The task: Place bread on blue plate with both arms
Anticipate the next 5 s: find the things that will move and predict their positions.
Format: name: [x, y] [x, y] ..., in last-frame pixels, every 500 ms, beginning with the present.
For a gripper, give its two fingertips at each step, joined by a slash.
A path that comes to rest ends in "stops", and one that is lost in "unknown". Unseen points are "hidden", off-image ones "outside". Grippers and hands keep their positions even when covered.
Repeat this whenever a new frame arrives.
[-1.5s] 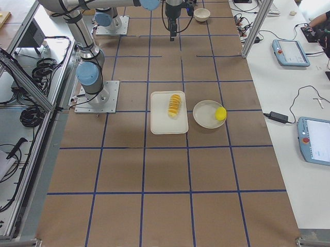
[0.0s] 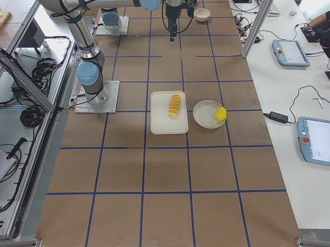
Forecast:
left gripper: [172, 41]/[172, 38] [175, 62]/[173, 59] [177, 83]/[173, 79] [179, 95]/[174, 92] [181, 91]/[177, 88] [182, 87]/[179, 85] [182, 88]/[179, 86] [182, 96]/[177, 93] [181, 104]/[174, 100] [182, 104]/[175, 100] [183, 101]/[177, 97]

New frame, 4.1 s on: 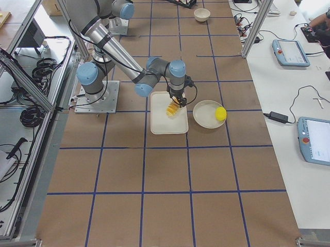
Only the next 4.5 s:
yellow ridged bread: [174, 106] [176, 103] [178, 101] [179, 90] [178, 65] [173, 41] [175, 39] [182, 49] [185, 54] [184, 54]
blue plate: hidden hidden hidden hidden [174, 23] [179, 39] [181, 48] [181, 50] stops
left gripper: [181, 107]/[173, 101] [182, 103]/[176, 99] [183, 100]/[178, 96] [183, 89]/[179, 86] [180, 65]/[178, 61] [175, 40]/[173, 37] [178, 38]/[177, 34] [186, 46]/[184, 43] [192, 51]/[187, 47] [195, 52]/[187, 46]
right gripper: outside outside outside outside outside [182, 38]/[183, 35] [183, 39]/[183, 37] [184, 42]/[184, 39] stops

